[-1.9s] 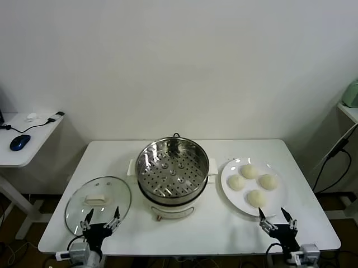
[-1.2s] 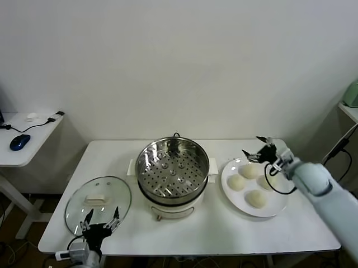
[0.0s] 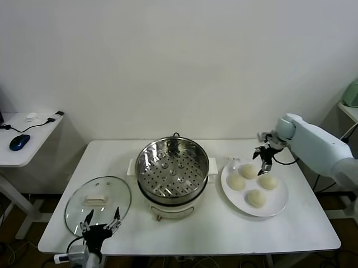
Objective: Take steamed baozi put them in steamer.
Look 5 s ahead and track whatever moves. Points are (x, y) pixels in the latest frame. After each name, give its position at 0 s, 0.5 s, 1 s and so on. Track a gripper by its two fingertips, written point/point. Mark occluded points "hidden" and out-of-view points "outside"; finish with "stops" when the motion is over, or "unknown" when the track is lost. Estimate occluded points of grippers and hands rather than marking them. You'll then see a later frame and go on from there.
white baozi: (249, 171) (249, 167) (248, 164) (208, 153) (181, 150) (175, 155) (172, 156) stops
robot's left gripper: (92, 211)/(117, 208) (93, 210)/(117, 208) (93, 210)/(118, 208) (94, 210)/(119, 208) (90, 212)/(116, 210) (90, 212)/(115, 209) (89, 211)/(115, 209) (88, 210)/(114, 207) (87, 214)/(113, 211) (88, 218)/(114, 214) (88, 218)/(113, 215)
robot's right gripper: (254, 161)/(257, 177) (250, 165)/(253, 179) (247, 153)/(249, 165) (192, 130)/(203, 142) (175, 149)/(190, 154) (168, 153)/(183, 158) (167, 146)/(186, 153) (229, 132)/(243, 148) (244, 165)/(250, 184) (239, 173)/(241, 190) (237, 175)/(238, 188)

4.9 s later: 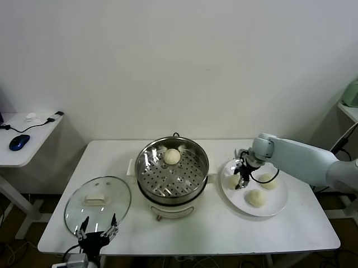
white baozi: (237, 182) (214, 155) (188, 144) (161, 163) (157, 170) stops
white baozi: (256, 198) (256, 198) (256, 198) (256, 198) (256, 198) (256, 198) (256, 198) (256, 198) (256, 196) (248, 189) (208, 175)
robot's left gripper: (88, 218)/(113, 215) (88, 216)/(113, 213) (89, 212)/(115, 209) (87, 210)/(113, 207) (89, 209)/(114, 206) (89, 209)/(115, 206) (89, 208)/(115, 204) (88, 210)/(114, 206) stops
robot's right gripper: (236, 176)/(237, 190) (229, 152)/(230, 166) (177, 137)/(177, 153) (161, 159)/(161, 174) (157, 161)/(157, 180) (187, 140)/(191, 159) (251, 162)/(258, 181) (258, 183)/(264, 202) (255, 188)/(259, 206) (252, 181)/(255, 195) (204, 138)/(214, 151)

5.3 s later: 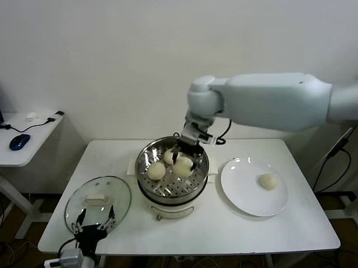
white baozi: (183, 167) (176, 176) (168, 186) stops
white baozi: (268, 181) (268, 181) (268, 181) (268, 181) (268, 181) (268, 181) (267, 181) (262, 169) (229, 168) (197, 168) (189, 169)
robot's left gripper: (85, 210)/(111, 207) (83, 212)/(109, 208) (82, 212)/(109, 208) (83, 210)/(110, 206) (83, 212)/(110, 207) (82, 216)/(109, 211) (82, 217)/(109, 212) (83, 217)/(110, 212) (85, 214)/(112, 210) stops
robot's right gripper: (177, 162)/(193, 171) (164, 183)/(181, 186) (158, 185)/(180, 188) (194, 140)/(213, 152) (259, 150)/(270, 168) (270, 168)/(277, 185) (268, 173)/(273, 189) (264, 166)/(267, 179) (219, 133)/(222, 148) (195, 158)/(196, 173) (190, 162)/(191, 177)

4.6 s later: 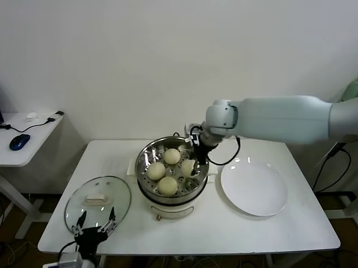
glass lid with white handle: (98, 207) (98, 207) (98, 207) (98, 207) (98, 207) (98, 207) (98, 207) (98, 206) (98, 205) (98, 205) (90, 199)
robot's left gripper: (85, 213)/(112, 208) (86, 213)/(112, 208) (86, 212)/(112, 208) (84, 205)/(111, 202) (85, 197)/(112, 196) (76, 191)/(103, 194) (83, 196)/(97, 205) (85, 194)/(92, 204) (90, 188)/(96, 199) (93, 191)/(96, 196) (92, 190)/(92, 191)
robot's right gripper: (193, 160)/(195, 175) (189, 163)/(190, 177) (184, 150)/(184, 169) (202, 102)/(192, 119) (249, 112)/(231, 120) (273, 178)/(253, 180) (277, 199)/(257, 199) (281, 206)/(260, 205) (280, 208)/(259, 207) stops

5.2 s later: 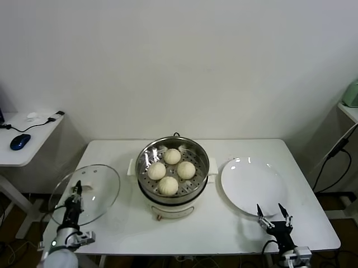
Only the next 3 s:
glass lid with white handle: (84, 195) (114, 182) (143, 169) (160, 164) (169, 166) (172, 167) (172, 167)
robot's left gripper: (84, 185)/(85, 186) (76, 157)/(77, 158) (121, 150)/(122, 151) (160, 146)/(160, 147) (169, 149)/(169, 150) (168, 151)/(168, 153) (169, 147)/(171, 155)

